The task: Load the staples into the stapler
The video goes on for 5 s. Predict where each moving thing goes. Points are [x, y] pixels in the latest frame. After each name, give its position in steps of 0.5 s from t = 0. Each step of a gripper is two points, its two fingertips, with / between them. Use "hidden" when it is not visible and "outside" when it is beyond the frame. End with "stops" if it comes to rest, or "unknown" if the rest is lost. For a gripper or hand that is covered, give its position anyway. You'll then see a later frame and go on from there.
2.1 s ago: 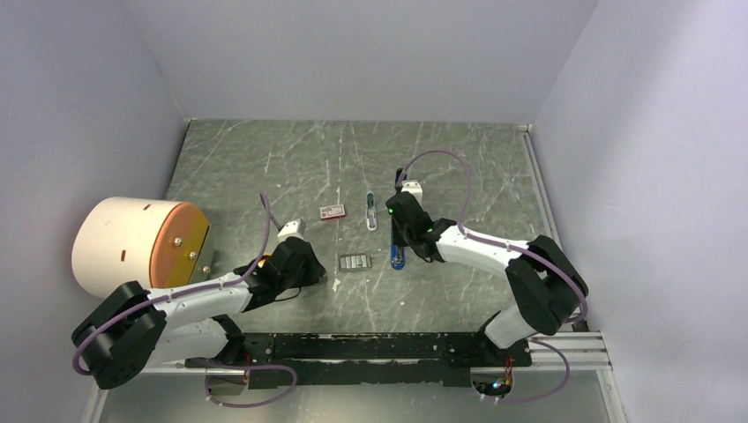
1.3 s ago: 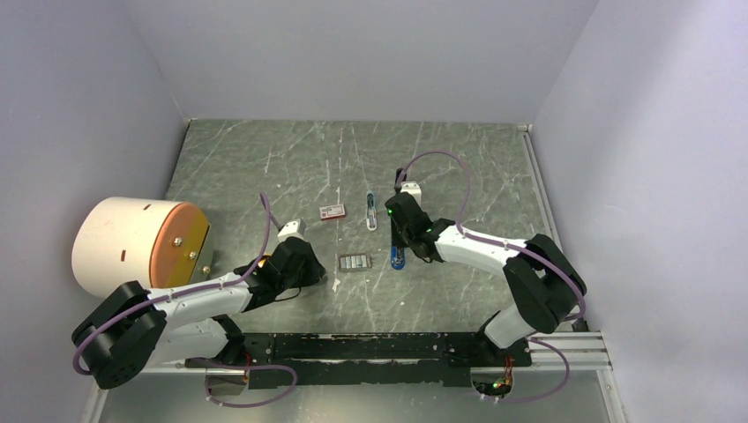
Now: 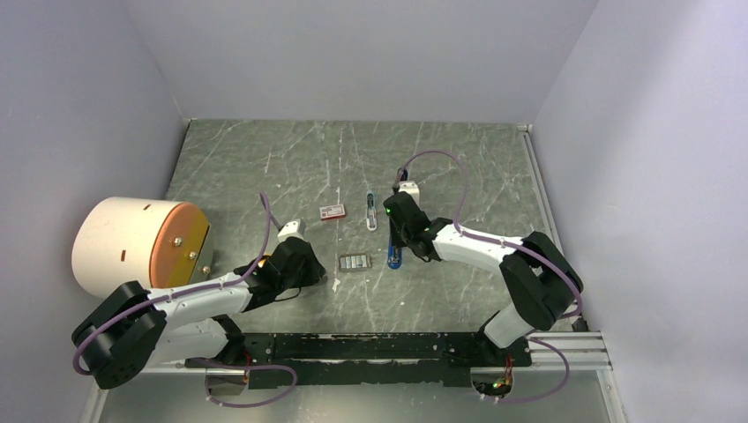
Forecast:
robot's left gripper: [319, 270]/[324, 269] [319, 270]/[324, 269] [319, 270]/[324, 269] [319, 270]/[324, 269] [318, 271]/[323, 269] [318, 271]/[323, 270] [317, 272]/[322, 271] [313, 272]/[318, 270] [298, 272]/[304, 270] stops

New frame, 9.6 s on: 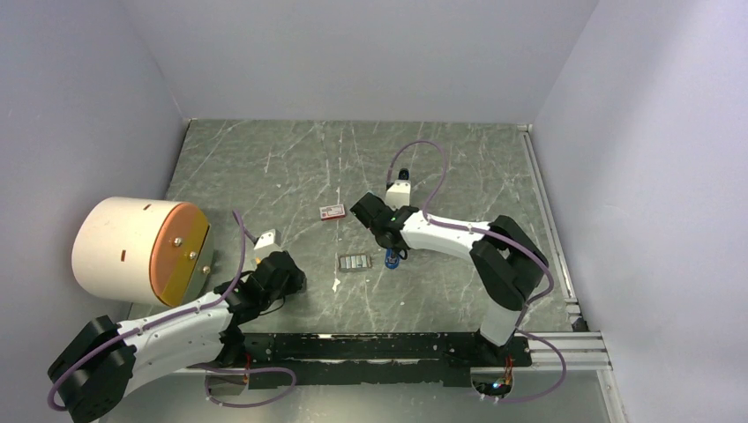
robot's right gripper: [392, 232]/[400, 232] [371, 228]/[380, 227] [353, 252]/[363, 249] [354, 260]/[364, 258] [355, 262]/[363, 259] [357, 259]/[363, 258] [358, 256]/[362, 256] [373, 266]/[377, 265] [380, 287]/[384, 286] stops

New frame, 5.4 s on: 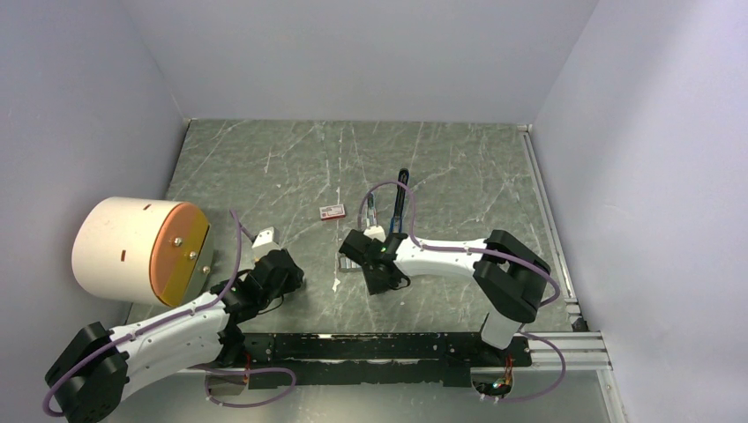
robot's right gripper: [376, 291]/[383, 289] [376, 290]/[381, 289] [375, 277]/[379, 276] [380, 223]/[384, 223] [368, 214]/[372, 214] [368, 210]/[372, 210] [370, 212]/[374, 212] stops

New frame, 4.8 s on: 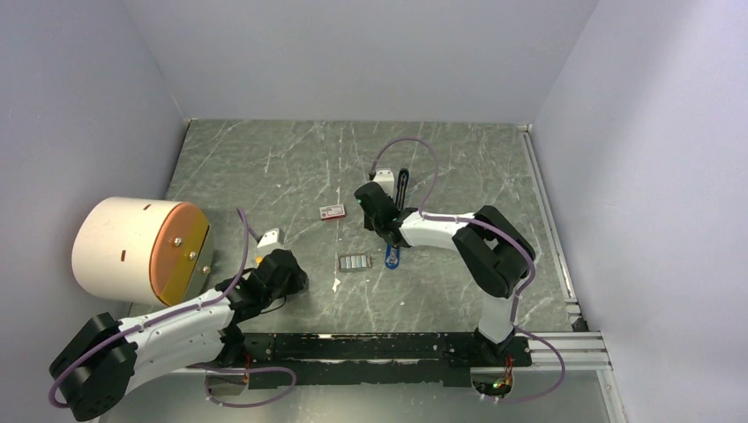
robot's left gripper: [299, 275]/[305, 273] [299, 275]/[305, 273] [298, 275]/[307, 273] [304, 263]/[330, 256] [331, 245]/[347, 240] [353, 236]/[362, 234] [365, 231]/[368, 230] [369, 227]/[370, 226] [369, 222]/[370, 222] [369, 221]/[370, 221] [355, 227]/[357, 226]
robot's right gripper: [370, 215]/[374, 215] [370, 217]/[376, 217] [366, 208]/[377, 207] [354, 189]/[377, 188] [366, 195]/[379, 194] [369, 196]/[376, 195] [369, 195]/[376, 194] [369, 197]/[376, 196] [369, 203]/[376, 203] [371, 211]/[377, 211] [371, 220]/[378, 219]

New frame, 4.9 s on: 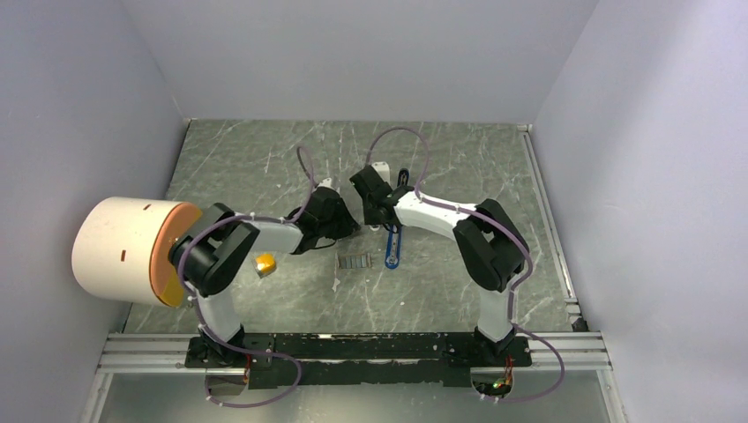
robot's left gripper: [357, 228]/[359, 227] [348, 222]/[351, 221] [344, 226]/[347, 225] [343, 229]/[345, 228] [341, 231]/[344, 230] [339, 230]/[345, 228] [326, 227]/[342, 225] [317, 242]/[333, 242] [337, 259]/[352, 259] [371, 254]/[381, 254] [377, 251]/[382, 250]
robot's right gripper: [371, 219]/[378, 218] [368, 225]/[384, 223] [368, 213]/[380, 212] [372, 217]/[374, 217] [369, 215]/[373, 214] [372, 187]/[389, 188] [396, 174]/[424, 177] [399, 173]/[413, 174] [400, 171]/[408, 172] stops

